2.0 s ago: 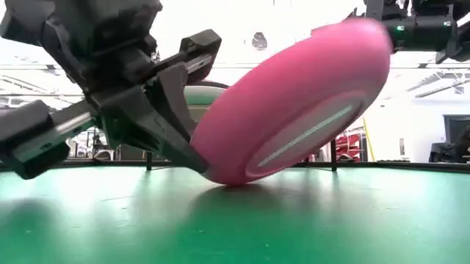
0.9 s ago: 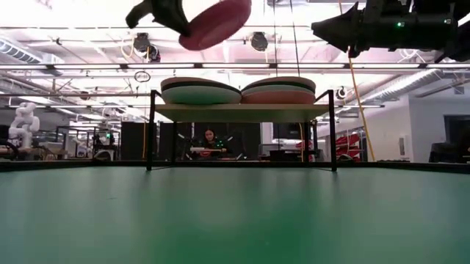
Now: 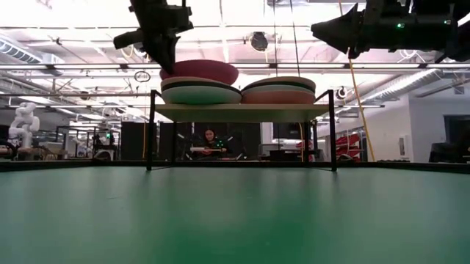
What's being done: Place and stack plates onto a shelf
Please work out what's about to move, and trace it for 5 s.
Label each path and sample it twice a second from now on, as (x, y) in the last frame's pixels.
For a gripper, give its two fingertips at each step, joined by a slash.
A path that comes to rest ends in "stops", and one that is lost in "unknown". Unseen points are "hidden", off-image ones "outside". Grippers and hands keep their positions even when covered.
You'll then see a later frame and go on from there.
pink plate: (199, 75) (197, 76) (197, 75) (205, 69) (213, 62) (216, 55) (207, 63) (200, 69) (197, 70) (199, 72) (201, 80)
robot's left gripper: (175, 74)/(173, 75) (173, 75)/(171, 76) (174, 74)/(172, 75) (184, 70)/(183, 71) (197, 63)/(196, 64) (209, 53)/(209, 54) (199, 61)/(199, 62) (187, 69)/(186, 70) (183, 71)/(182, 72) (182, 72)/(182, 73) (185, 71)/(179, 74)

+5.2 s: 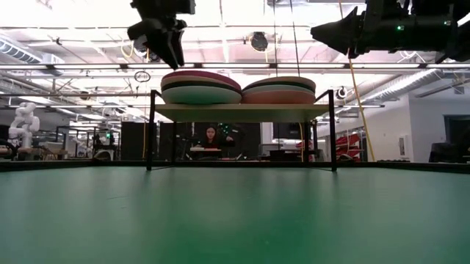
robot's left gripper: (184, 68)/(178, 71) (179, 37)/(170, 40) (183, 11)/(179, 11) outside outside outside outside (107, 3)/(107, 3) (119, 50)/(119, 50) stops
robot's right gripper: (311, 31)/(311, 36) (311, 31)/(311, 36) (311, 32)/(311, 37) (311, 33)/(311, 38) (312, 24)/(312, 30) (340, 8)/(341, 11) (354, 31)/(354, 31) (357, 71)/(357, 71) (355, 89)/(355, 89) stops

